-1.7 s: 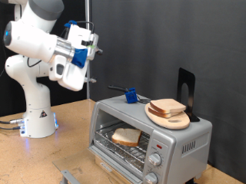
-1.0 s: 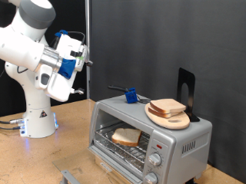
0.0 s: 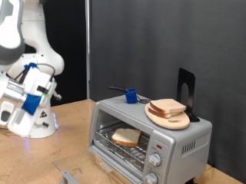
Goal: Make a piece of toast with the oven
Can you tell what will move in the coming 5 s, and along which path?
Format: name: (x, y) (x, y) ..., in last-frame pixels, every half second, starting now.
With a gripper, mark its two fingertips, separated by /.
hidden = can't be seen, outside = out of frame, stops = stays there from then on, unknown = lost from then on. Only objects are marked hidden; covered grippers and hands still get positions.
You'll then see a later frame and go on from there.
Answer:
glass oven door with grey handle: (95, 174) (95, 174) (95, 174) (95, 173) (96, 168) (100, 159) (106, 148) (95, 170) (95, 174) stops
gripper: (49, 121)/(59, 102) (46, 148)/(58, 129) (53, 164)/(64, 146) (59, 171)/(70, 154) (69, 157)/(75, 138) (72, 138)/(76, 119) (78, 121)/(82, 102) (82, 119)/(87, 100) (71, 128)/(79, 110) (51, 155)/(64, 138) (55, 171)/(68, 154)

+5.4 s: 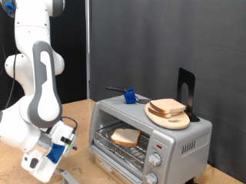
glass oven door with grey handle: (95, 174) (96, 167) (101, 156) (117, 141) (120, 140) stops
slice of bread: (126, 137) (126, 137) (126, 137) (126, 137) (130, 136) stops
gripper: (65, 170)/(74, 152) (66, 151)/(71, 132) (74, 136)/(78, 117) (90, 122)/(92, 105) (94, 112)/(96, 95) (82, 109)/(86, 92) (77, 106)/(81, 88) (71, 114)/(79, 95) (69, 127)/(78, 107) (73, 132)/(83, 111) (81, 146)/(90, 123)

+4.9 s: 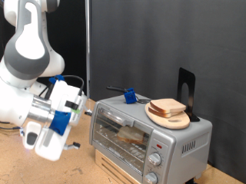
gripper: (80, 142)/(89, 119) (82, 167)/(93, 144) (86, 175)/(98, 152) (105, 182)/(118, 161) (112, 182)/(125, 165) (126, 182)/(141, 168) (132, 182)/(145, 165) (131, 176)/(139, 155) (129, 172)/(133, 150) (124, 173)/(123, 150) (131, 182)/(131, 159)

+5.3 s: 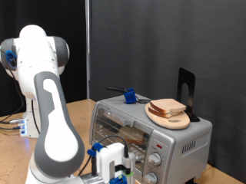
gripper: outside/(139, 165) outside/(140, 177) outside/(146, 176) outside/(148, 172) outside/(148, 167) outside/(148, 167) (152, 181)/(152, 178) (152, 181)/(152, 181) (153, 181)/(153, 181) (153, 180)/(153, 180) (152, 179)/(152, 179)

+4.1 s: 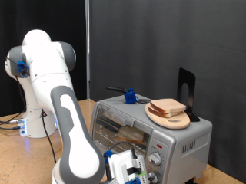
gripper: (153, 181)/(153, 181) (153, 180)/(153, 180) (152, 179)/(152, 179) (152, 178)/(152, 178) (152, 177)/(152, 177) (152, 177)/(152, 177) (152, 178)/(152, 178) (151, 178)/(151, 178) (150, 180)/(150, 180) (150, 180)/(150, 180) outside/(148, 176)

